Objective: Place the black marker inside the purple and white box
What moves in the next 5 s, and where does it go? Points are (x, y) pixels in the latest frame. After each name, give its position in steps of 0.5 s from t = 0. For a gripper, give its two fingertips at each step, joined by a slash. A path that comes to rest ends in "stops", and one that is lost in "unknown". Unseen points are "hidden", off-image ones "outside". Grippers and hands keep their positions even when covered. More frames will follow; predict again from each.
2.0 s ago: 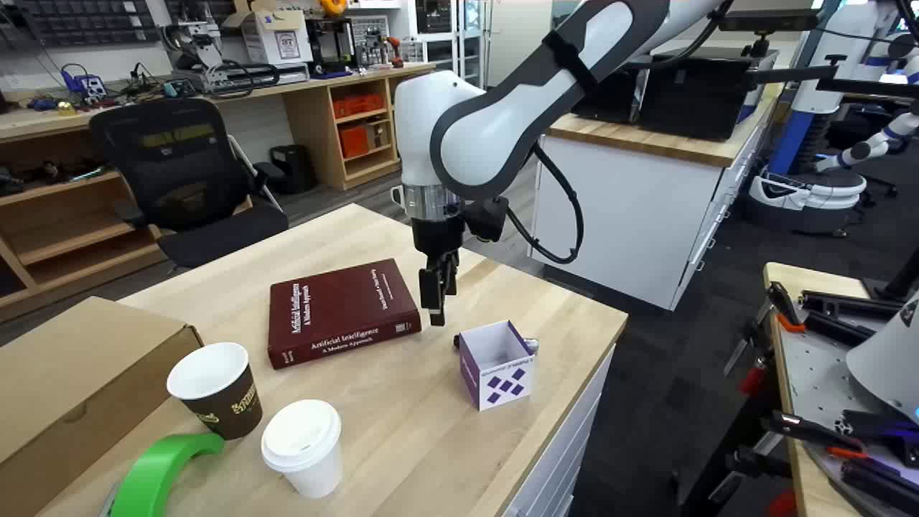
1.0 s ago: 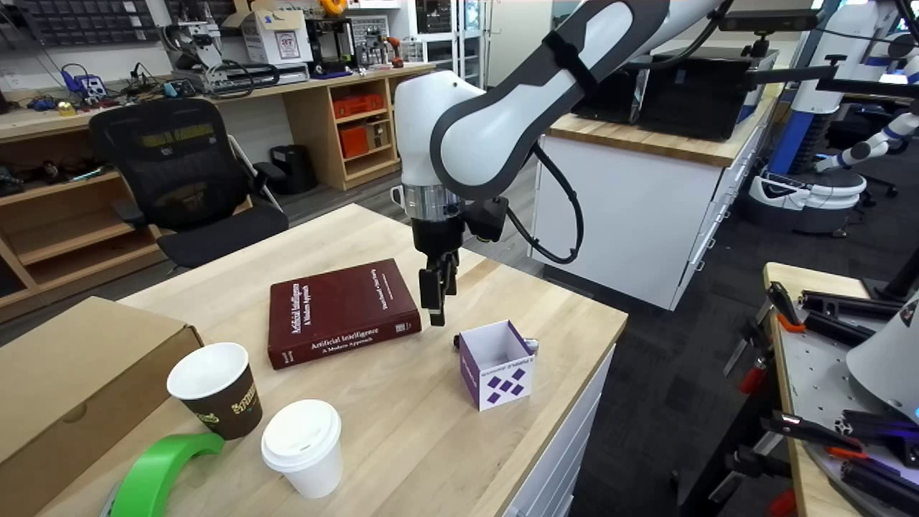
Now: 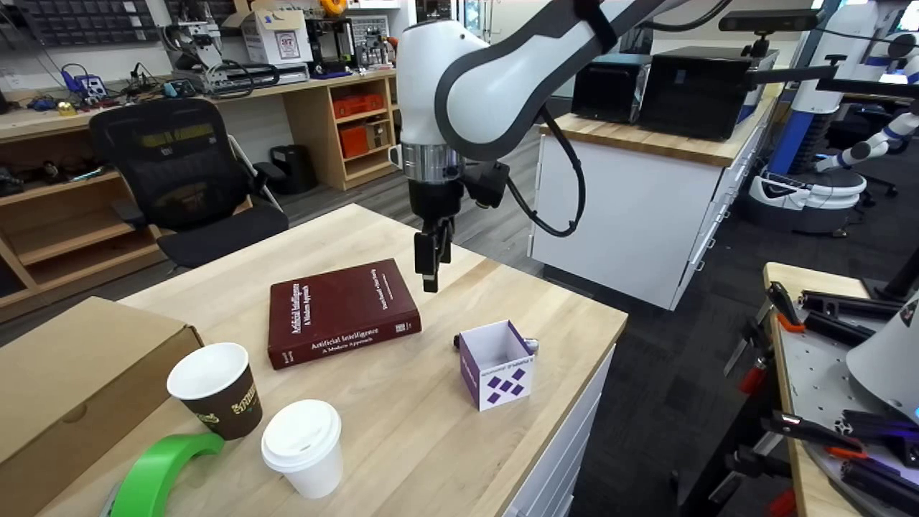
purple and white box: (495, 366) (495, 366) (495, 366) (495, 369) (492, 376) (489, 384) stops
gripper: (445, 262)/(432, 289) (467, 251)/(455, 280) (494, 260)/(483, 290) (515, 278)/(505, 309) (519, 295)/(511, 328) (513, 307)/(506, 342) (513, 307)/(507, 342) (512, 311)/(508, 347) (512, 315)/(510, 351) (510, 313)/(508, 348) (509, 309)/(506, 344)

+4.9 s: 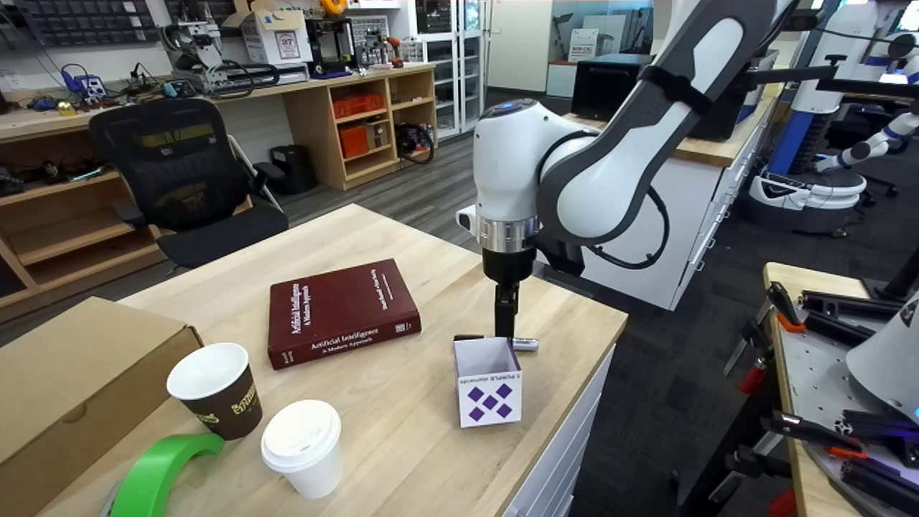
black marker: (495, 343) (495, 343) (495, 343) (495, 343) (495, 343) (495, 343) (495, 343) (495, 343) (493, 337) (482, 312) (472, 292)
gripper: (509, 309)/(506, 344) (500, 314)/(500, 351) (493, 295)/(492, 331) (500, 295)/(499, 331) (506, 306)/(506, 343) (507, 314)/(508, 351) (513, 323)/(515, 361) (504, 332)/(504, 354) (498, 337)/(497, 346) (487, 313)/(487, 322) (476, 286)/(477, 295)

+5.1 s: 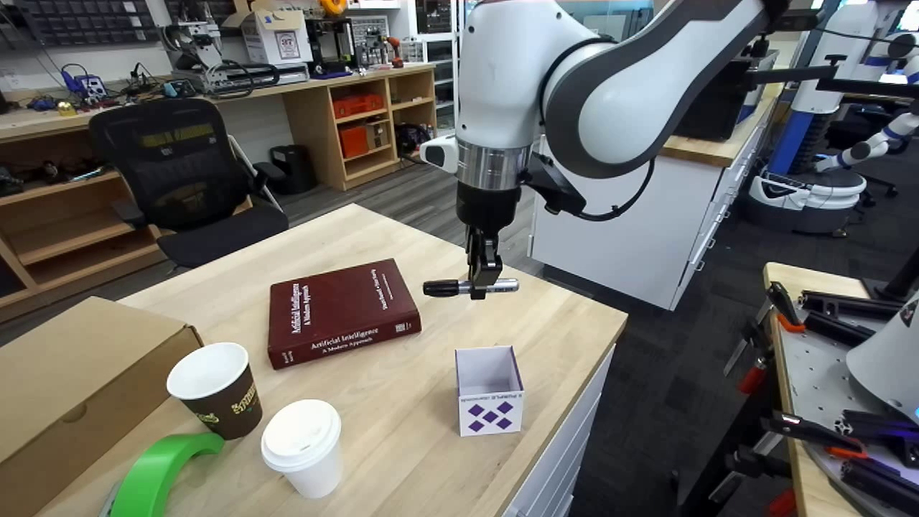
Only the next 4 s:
black marker: (470, 287) (486, 294) (503, 300) (517, 307) (501, 316) (496, 332) (493, 358) (492, 371) (492, 371)
gripper: (474, 286)/(477, 295) (495, 286)/(502, 294) (521, 282)/(531, 289) (519, 302)/(530, 307) (503, 310)/(513, 316) (500, 324)/(511, 329) (484, 335)/(504, 343) (457, 319)/(497, 337) (433, 292)/(471, 315)

